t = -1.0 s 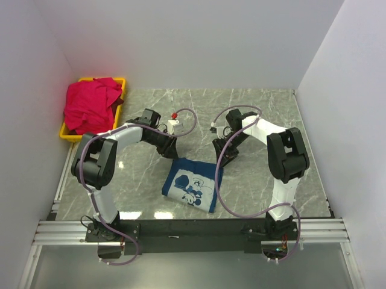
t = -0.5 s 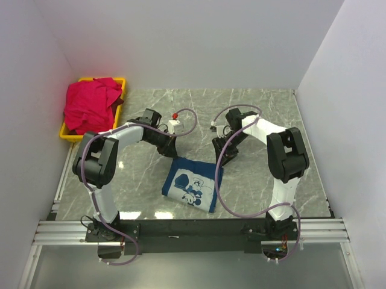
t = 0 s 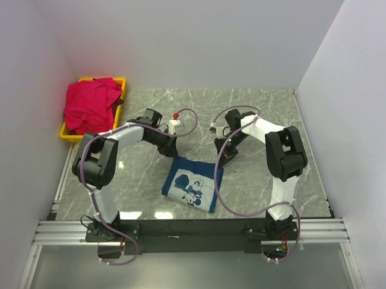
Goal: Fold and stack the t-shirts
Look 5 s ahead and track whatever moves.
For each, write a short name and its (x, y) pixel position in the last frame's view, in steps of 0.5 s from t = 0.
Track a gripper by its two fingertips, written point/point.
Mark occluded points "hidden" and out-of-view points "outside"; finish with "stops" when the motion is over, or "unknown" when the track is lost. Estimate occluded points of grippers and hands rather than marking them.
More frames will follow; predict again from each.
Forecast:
folded blue Mickey Mouse t-shirt: (193, 184) (195, 177) (197, 169) (201, 165) (201, 165) (201, 164) (201, 164) (203, 161) (204, 160) (213, 157) (242, 151)
robot's left gripper: (179, 157)/(179, 157) (178, 152)/(178, 152) (179, 144)/(179, 144) (175, 137)/(177, 139) (194, 177)/(194, 177) (187, 175)/(187, 175) (191, 147)/(193, 147) (190, 147)/(193, 145) (161, 112)/(172, 114) (135, 124)/(151, 124) (133, 124)/(150, 126)
robot's right gripper: (219, 167)/(219, 167) (225, 167)/(225, 167) (226, 154)/(226, 154) (221, 144)/(222, 143) (194, 175)/(194, 175) (204, 178)/(204, 178) (215, 154)/(215, 154) (218, 148)/(218, 148) (218, 122)/(229, 121) (196, 168)/(207, 161) (240, 158)/(251, 153)

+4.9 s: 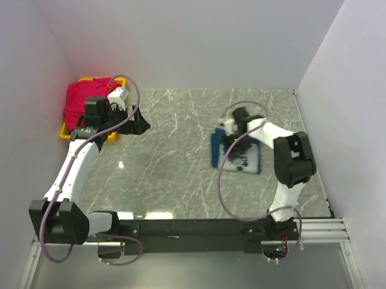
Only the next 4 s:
folded blue Mickey Mouse t-shirt: (236, 152) (281, 146) (282, 146) (282, 146) (282, 123) (282, 110) (280, 103) stops
robot's left gripper: (133, 124)/(150, 125) (133, 125)/(150, 127) (132, 122)/(149, 124) (132, 122)/(149, 125) (135, 124)/(151, 127) (136, 125)/(152, 128) (137, 128)/(152, 130) (135, 123)/(151, 124) (129, 135)/(147, 136)
robot's right gripper: (230, 160)/(240, 154) (279, 154)/(288, 148) (280, 157)/(295, 154) (273, 170)/(286, 169) (273, 142)/(286, 142) (274, 125)/(287, 126) (272, 120)/(284, 119) (270, 116)/(283, 115) (269, 120)/(284, 118)

